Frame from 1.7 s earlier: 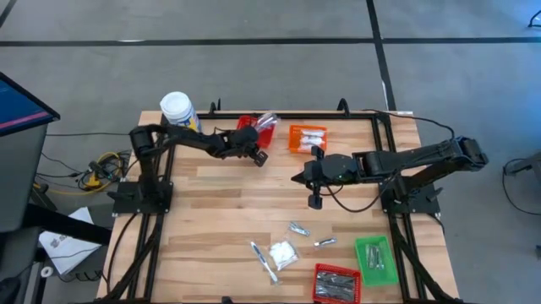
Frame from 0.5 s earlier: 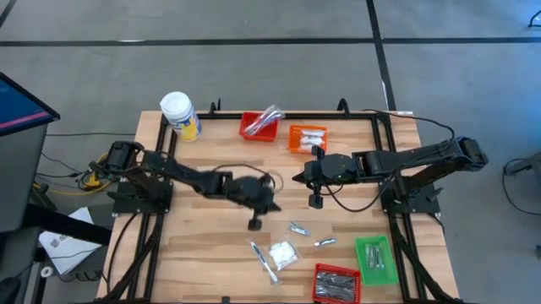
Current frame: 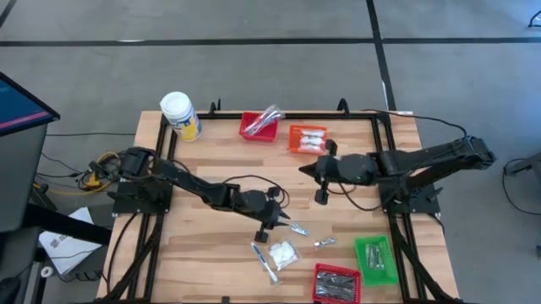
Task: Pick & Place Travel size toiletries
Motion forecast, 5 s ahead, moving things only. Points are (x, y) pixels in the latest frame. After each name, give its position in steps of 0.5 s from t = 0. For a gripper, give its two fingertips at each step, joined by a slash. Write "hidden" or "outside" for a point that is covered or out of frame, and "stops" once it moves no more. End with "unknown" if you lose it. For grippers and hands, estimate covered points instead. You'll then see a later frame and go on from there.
silver nail clipper: (299, 229) (299, 229) (299, 228) (299, 226) (299, 225) (298, 222) (291, 215) (285, 208) (279, 213) (273, 217) (267, 222)
robot's left gripper: (290, 220)/(289, 224) (302, 230)/(299, 240) (304, 227)/(300, 240) (305, 229)/(301, 241) (302, 223)/(301, 230) (301, 224)/(301, 225) (296, 217)/(296, 218) (289, 209)/(289, 210) (273, 210)/(273, 210) (270, 224)/(270, 225) (270, 221)/(270, 222)
robot's right gripper: (299, 170)/(299, 170) (322, 164)/(322, 164) (332, 167)/(333, 159) (330, 169)/(332, 152) (330, 169)/(332, 152) (329, 170)/(332, 152) (329, 169)/(332, 151) (322, 167)/(325, 150) (312, 188)/(313, 168) (279, 215)/(279, 195) (263, 217)/(263, 197)

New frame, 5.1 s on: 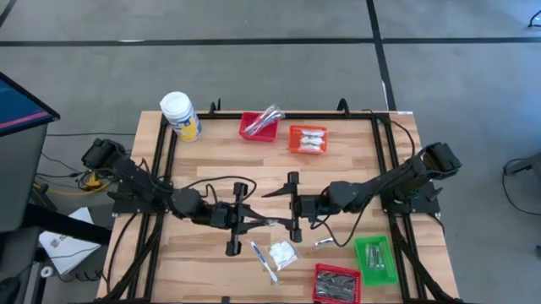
silver nail clipper: (267, 222) (260, 214) (262, 211) (267, 210) (268, 208) (270, 206) (270, 207) (272, 203) (285, 193) (323, 195) (356, 228)
robot's left gripper: (270, 219)/(270, 220) (266, 213)/(266, 214) (266, 210)/(266, 211) (271, 210)/(271, 210) (273, 206)/(273, 207) (273, 206)/(273, 206) (274, 204)/(274, 204) (274, 203)/(274, 206) (253, 171)/(260, 186) (246, 168)/(255, 185) (247, 169)/(255, 185)
robot's right gripper: (263, 218)/(262, 198) (269, 216)/(268, 196) (277, 223)/(274, 203) (277, 223)/(274, 202) (269, 218)/(267, 198) (272, 221)/(270, 202) (270, 215)/(270, 204) (270, 207)/(270, 203) (280, 196)/(280, 192) (323, 183)/(324, 181) (357, 223)/(359, 221)

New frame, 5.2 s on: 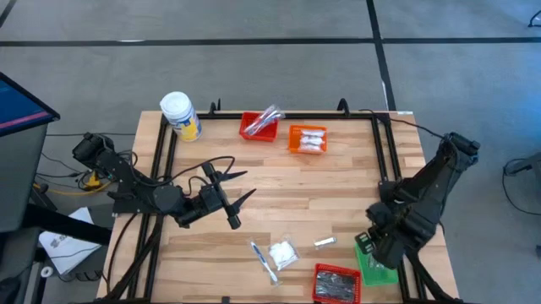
silver nail clipper: (365, 246) hidden hidden hidden (373, 255) stops
robot's right gripper: (372, 234)/(374, 233) (379, 254)/(382, 252) (370, 253)/(374, 251) (368, 260)/(380, 251) (351, 248)/(359, 235) (335, 246)/(339, 230) (337, 243)/(336, 228) (333, 246)/(330, 231) (325, 252)/(322, 237) (318, 245)/(316, 230) (306, 243)/(304, 228)

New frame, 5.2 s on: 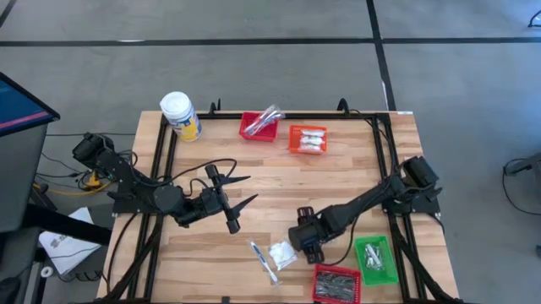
clear bag of white cotton: (283, 253) (281, 255) (280, 257) (280, 257) (280, 257) (280, 257) (279, 257) (278, 258) (276, 238) (276, 228) (276, 227)
robot's right gripper: (303, 245)/(300, 231) (302, 258)/(300, 244) (293, 257)/(291, 244) (287, 251)/(286, 245) (285, 240)/(285, 240) (288, 228)/(288, 228) (291, 251)/(291, 251) (286, 259)/(286, 259) (278, 228)/(278, 228) (280, 219)/(280, 219) (291, 228)/(291, 228)

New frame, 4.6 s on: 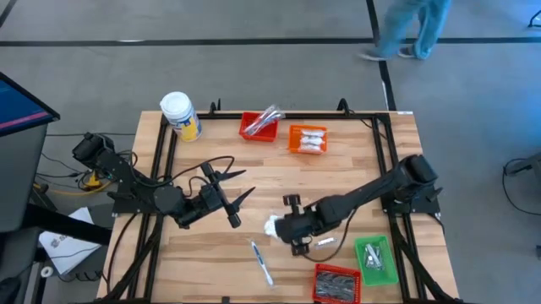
clear bag of white cotton: (276, 227) (276, 227) (276, 226) (277, 227) (277, 227) (279, 227) (280, 229) (273, 223) (266, 217) stops
robot's left gripper: (247, 170)/(255, 186) (247, 170)/(255, 186) (253, 190)/(258, 205) (259, 197)/(263, 208) (257, 216)/(260, 223) (266, 227)/(270, 233) (272, 230)/(274, 235) (264, 222)/(264, 222) (257, 219)/(257, 219) stops
robot's right gripper: (283, 226)/(283, 226) (290, 228)/(290, 228) (284, 226)/(284, 226) (284, 232)/(284, 232) (290, 243)/(290, 238) (286, 245)/(287, 238) (285, 242)/(286, 237) (287, 246)/(287, 240) (283, 225)/(282, 219) (279, 209)/(277, 202) (270, 207)/(269, 197)

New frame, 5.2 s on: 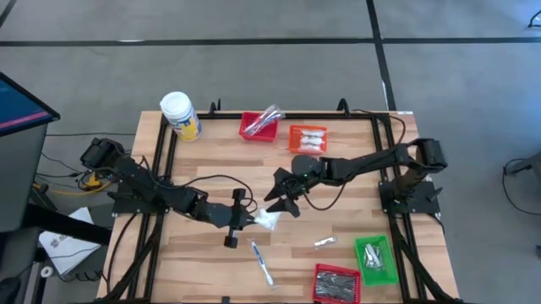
clear bag of white cotton: (268, 219) (268, 219) (268, 218) (272, 219) (276, 221) (279, 224) (277, 220) (278, 216) (282, 185) (288, 165) (294, 145)
robot's left gripper: (258, 222)/(258, 222) (258, 222)/(258, 222) (258, 218)/(258, 218) (254, 215)/(254, 225) (256, 205)/(257, 220) (260, 207)/(260, 223) (268, 199)/(268, 215) (266, 201)/(267, 216) (245, 190)/(247, 205) (241, 186)/(243, 200) (242, 187)/(243, 200)
robot's right gripper: (267, 210)/(265, 200) (266, 212)/(265, 205) (268, 209)/(268, 209) (269, 209)/(269, 209) (277, 222)/(277, 222) (278, 218)/(278, 218) (276, 214)/(276, 214) (277, 211)/(277, 211) (282, 183)/(282, 183) (308, 122)/(308, 122) (295, 114)/(295, 114)

